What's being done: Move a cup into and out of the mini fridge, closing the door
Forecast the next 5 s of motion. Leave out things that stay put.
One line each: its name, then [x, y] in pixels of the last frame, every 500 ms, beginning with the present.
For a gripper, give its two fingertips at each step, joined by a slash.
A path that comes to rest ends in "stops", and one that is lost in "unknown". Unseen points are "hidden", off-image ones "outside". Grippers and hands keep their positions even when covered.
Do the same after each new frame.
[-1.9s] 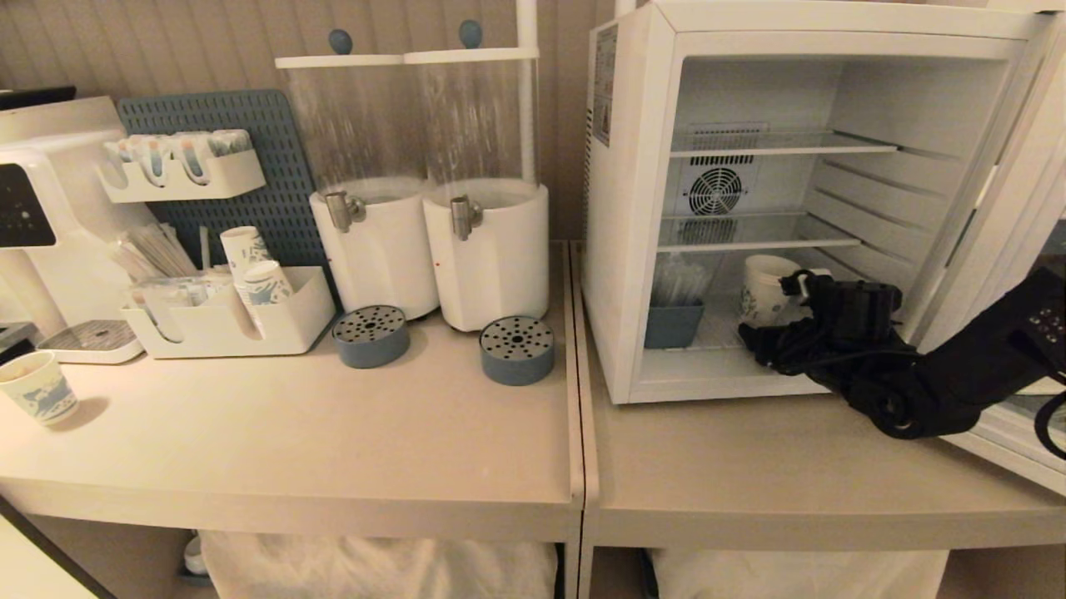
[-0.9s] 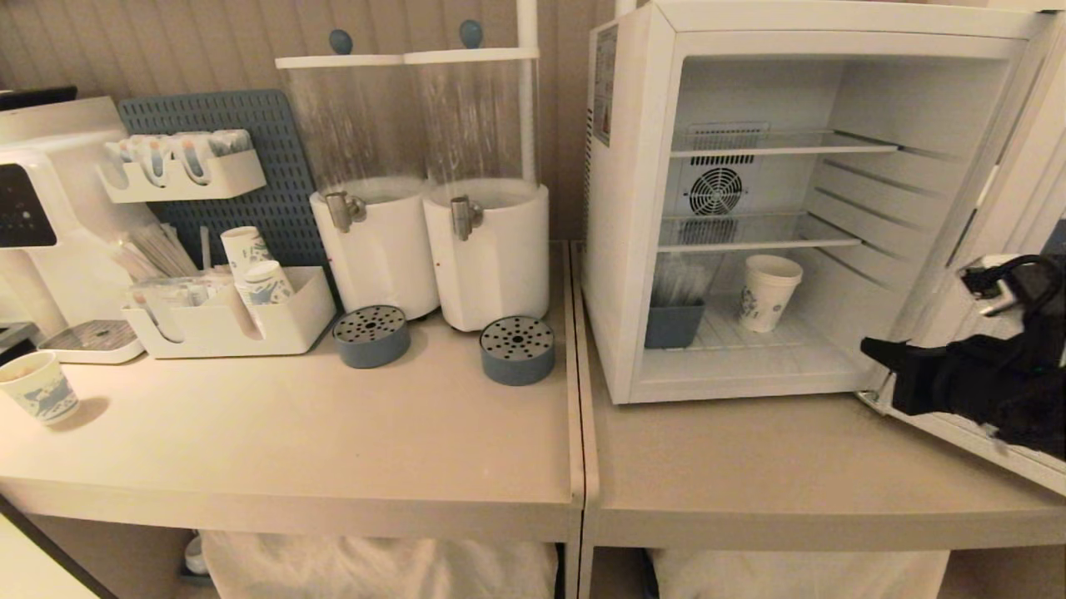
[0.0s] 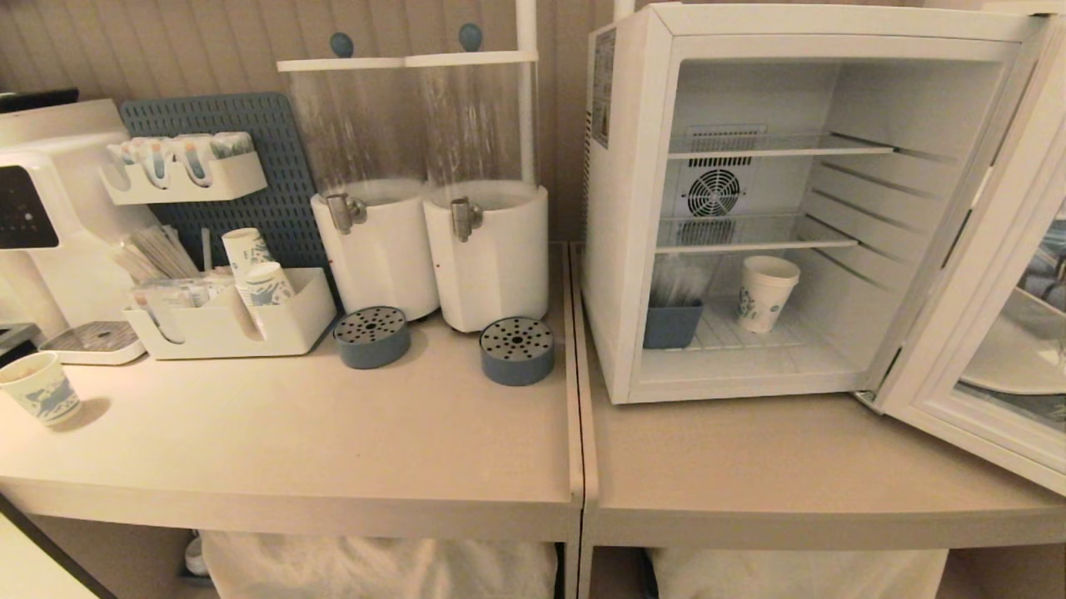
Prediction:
white paper cup: [768, 293] [768, 293] [768, 293] [760, 287] [737, 273] [702, 267] [649, 269] [595, 270] [557, 270] [533, 271] [510, 271]
mini fridge glass door: [1004, 266] [1004, 266] [1004, 266] [1000, 263] [982, 253] [956, 249] [918, 253] [875, 256] [839, 258] [812, 258] [786, 258]

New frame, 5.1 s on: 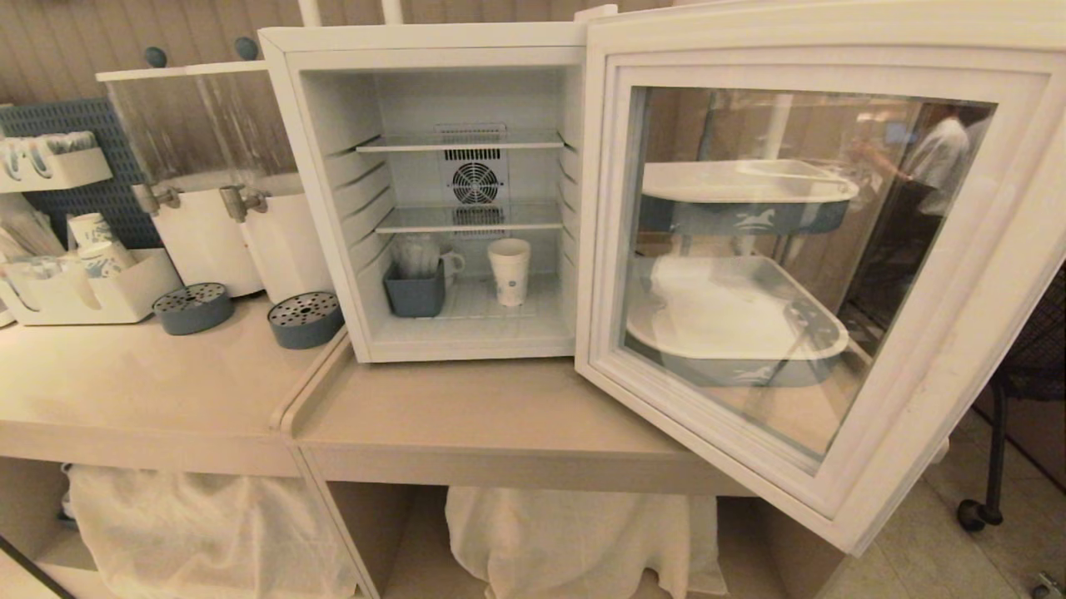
mini fridge glass door: [786, 258] [786, 258] [786, 258] [786, 258] [761, 273] [735, 290] [625, 272] [510, 251] [422, 233] [440, 210] [444, 208]
robot's right gripper: outside outside [962, 289]/[963, 289] [942, 332]/[942, 332] [926, 358]/[925, 358] [813, 375]/[812, 375] [602, 305]/[604, 306] [502, 275]/[505, 275] [484, 251]/[486, 251] [511, 253]/[513, 253] [544, 255]/[546, 255]

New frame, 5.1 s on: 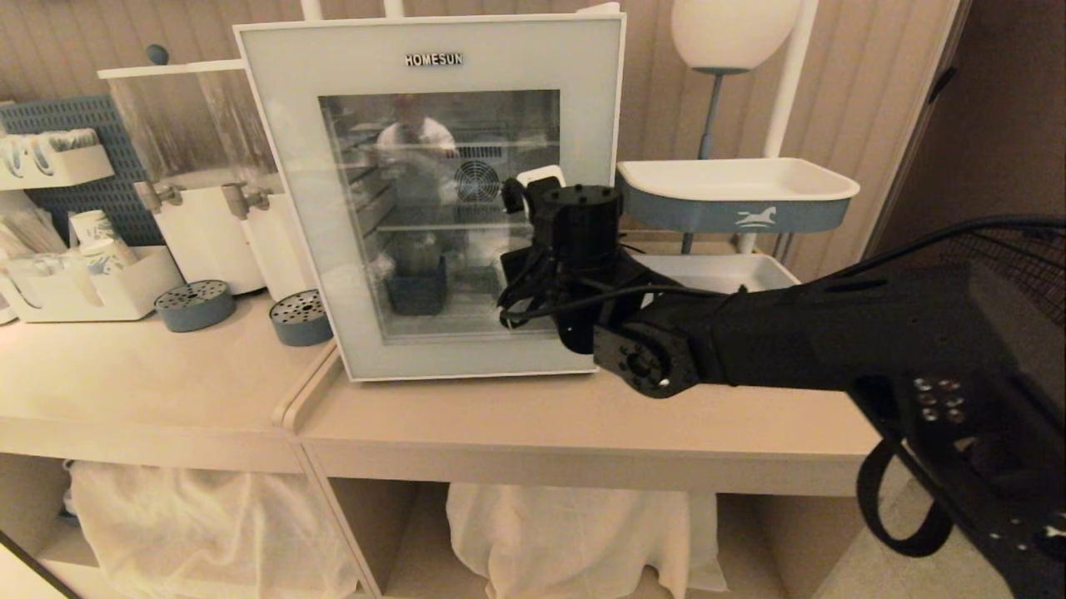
white paper cup: hidden hidden [510, 271] [508, 271] [507, 271] [528, 270] [580, 269] [612, 271] [621, 274] stops
mini fridge glass door: [445, 208] [443, 208] [442, 208] [440, 209] [439, 209] [472, 208] [550, 206] [599, 209] [612, 212] stops
robot's right gripper: [553, 249]/[555, 249] [767, 177]/[769, 177] outside outside outside stops

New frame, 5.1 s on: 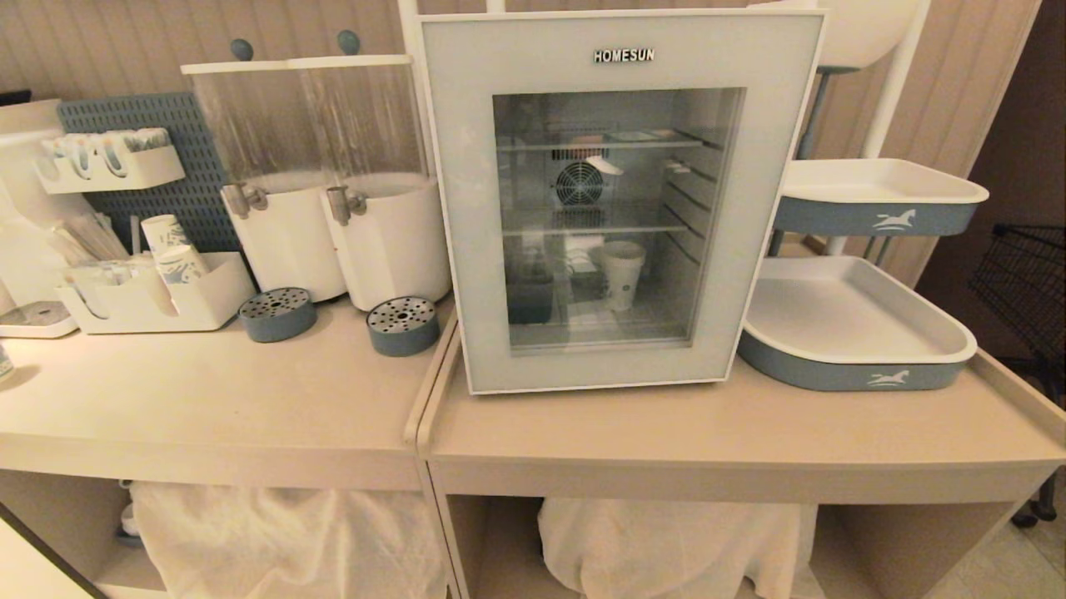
mini fridge glass door: [613, 213] [613, 213] [613, 213] [613, 213] [613, 213] [613, 213] [613, 213] [613, 213] [613, 213] [619, 222] [744, 262]
robot's left gripper: outside outside/[1, 164] [177, 231]/[184, 229] [291, 227]/[280, 234] [369, 233]/[368, 253] [421, 261]/[417, 280] [438, 256]/[431, 279] [452, 252]/[448, 279] [458, 254]/[455, 279] [459, 263]/[447, 290] [538, 320]/[484, 414]

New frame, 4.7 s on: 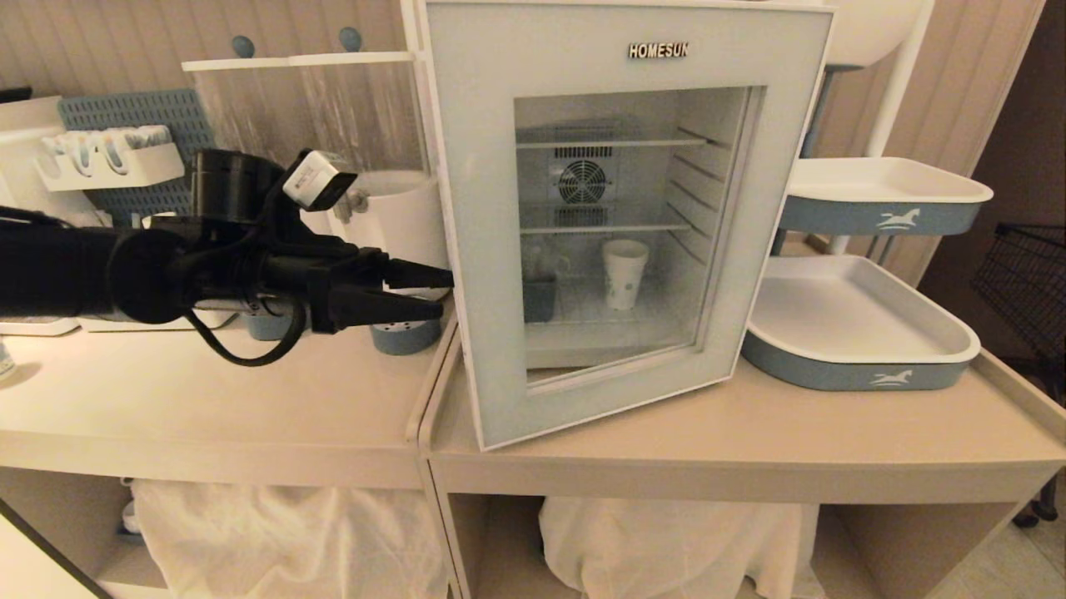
white paper cup: [621, 275] [621, 275] [621, 275] [621, 275] [621, 275] [621, 275] [621, 275] [621, 275] [621, 275] [640, 273] [667, 272]
mini fridge glass door: [623, 226] [804, 279] [849, 269] [885, 255] [911, 243] [912, 239] [913, 235] [911, 237] [911, 239] [923, 240] [940, 240]
robot's left gripper: [470, 269]/[450, 302] [562, 383]/[463, 588] [360, 317]/[397, 392] [10, 278]/[59, 277] outside outside outside outside outside outside outside

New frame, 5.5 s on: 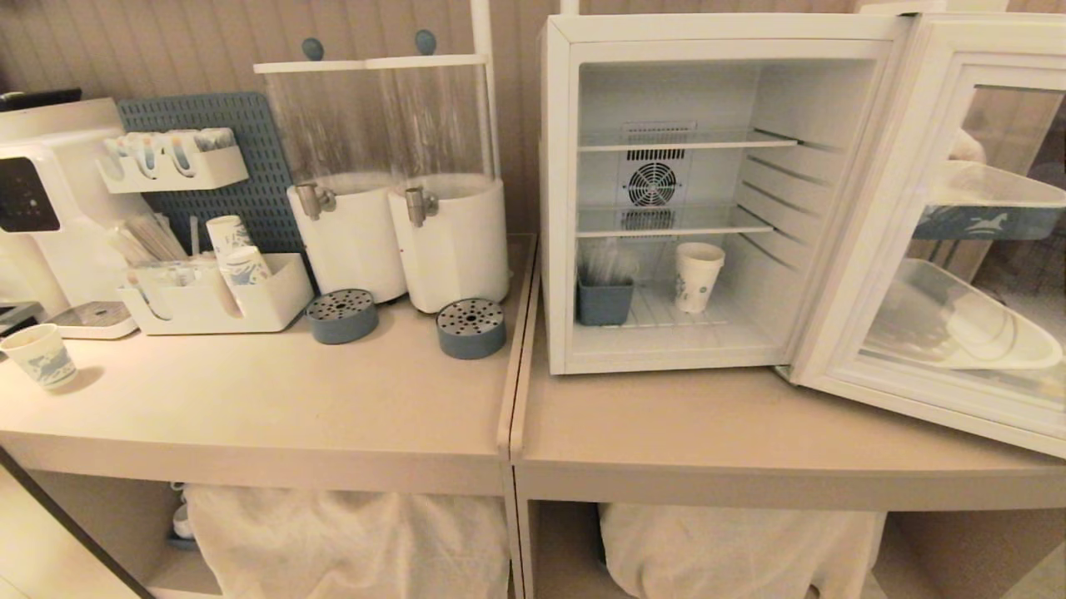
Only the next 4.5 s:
robot's right gripper: outside outside outside [944, 269]/[945, 268] [781, 347]/[808, 336] [725, 322]/[784, 305] [705, 316]/[772, 303] [685, 306]/[750, 292] [675, 290]/[738, 277] [694, 290]/[733, 282]

